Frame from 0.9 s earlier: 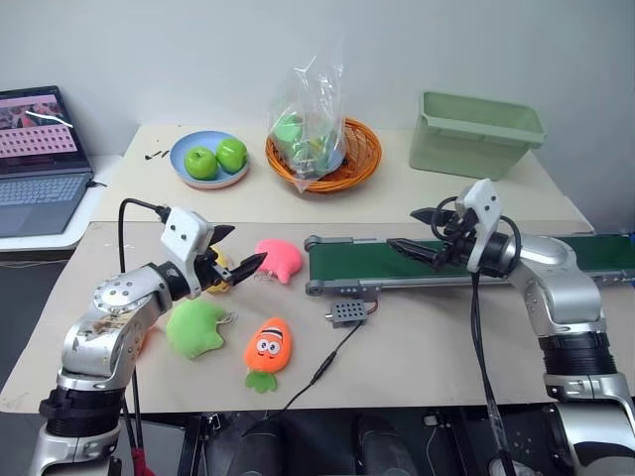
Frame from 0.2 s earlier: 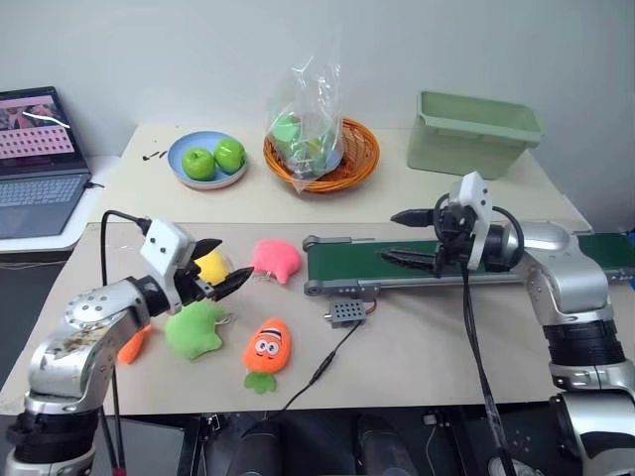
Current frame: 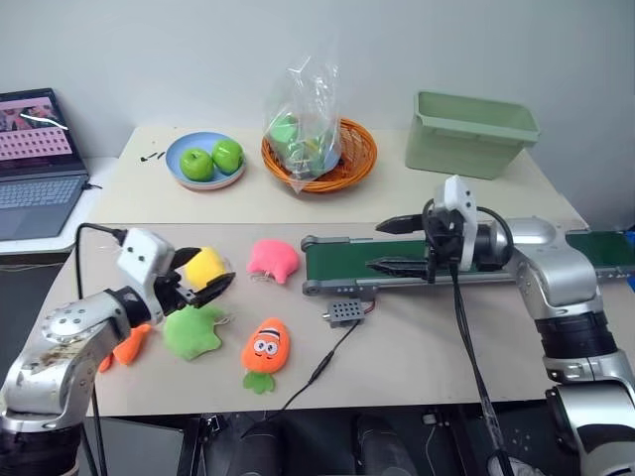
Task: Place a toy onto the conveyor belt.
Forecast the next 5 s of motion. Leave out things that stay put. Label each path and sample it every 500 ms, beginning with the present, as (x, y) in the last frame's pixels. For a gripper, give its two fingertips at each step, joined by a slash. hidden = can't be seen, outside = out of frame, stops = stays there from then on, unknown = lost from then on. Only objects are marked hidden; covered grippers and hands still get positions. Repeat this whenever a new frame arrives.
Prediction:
plain orange plush toy: (113, 334) (113, 334) (113, 334) (116, 329) (126, 317) (215, 245) (333, 178) (336, 211) (337, 241) (344, 250) (385, 256)
left gripper: (201, 249)/(235, 273) (55, 297)/(62, 297) (76, 345)/(81, 348) (116, 326)/(115, 333) (129, 314)/(128, 320) (216, 245)/(215, 250) (331, 179)/(329, 184) (335, 208)/(333, 213) (336, 234)/(333, 240) (346, 244)/(341, 252) (357, 229)/(343, 266)
right gripper: (375, 228)/(365, 264) (352, 227)/(346, 262) (357, 227)/(351, 262) (368, 221)/(361, 257) (376, 214)/(368, 251) (388, 210)/(376, 247) (401, 208)/(387, 245) (406, 209)/(391, 245) (413, 209)/(396, 245) (419, 212)/(402, 249) (425, 209)/(406, 246)

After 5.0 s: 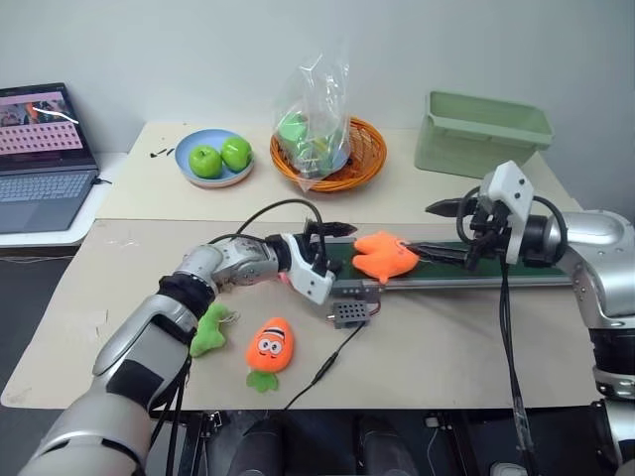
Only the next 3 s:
plain orange plush toy: (385, 256) (436, 255) (487, 254) (537, 253) hidden hidden hidden
left gripper: (357, 229)/(343, 266) (308, 218)/(311, 254) (259, 207)/(279, 241) (235, 201)/(265, 235) (254, 189)/(285, 226) (260, 178)/(290, 216) (252, 177)/(284, 213)
right gripper: (425, 209)/(406, 246) (414, 204)/(399, 241) (404, 199)/(391, 237) (397, 194)/(387, 233) (397, 189)/(386, 229) stops

